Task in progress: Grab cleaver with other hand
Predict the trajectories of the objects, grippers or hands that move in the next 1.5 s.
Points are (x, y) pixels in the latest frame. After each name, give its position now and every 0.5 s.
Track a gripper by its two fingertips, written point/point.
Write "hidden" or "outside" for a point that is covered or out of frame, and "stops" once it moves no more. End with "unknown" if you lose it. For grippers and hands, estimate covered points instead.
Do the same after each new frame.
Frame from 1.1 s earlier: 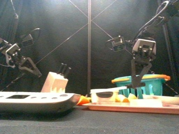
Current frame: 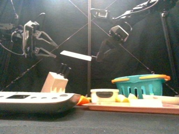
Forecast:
toy cleaver with black handle: (80, 57) (78, 53) (76, 51) (77, 51)
left gripper: (58, 47)/(56, 57) (60, 39)/(58, 51) (63, 42)/(62, 54) (65, 43)/(64, 55)
right gripper: (99, 62)/(97, 60) (96, 58)/(94, 57) (95, 56)/(93, 55) (95, 57)/(93, 55)

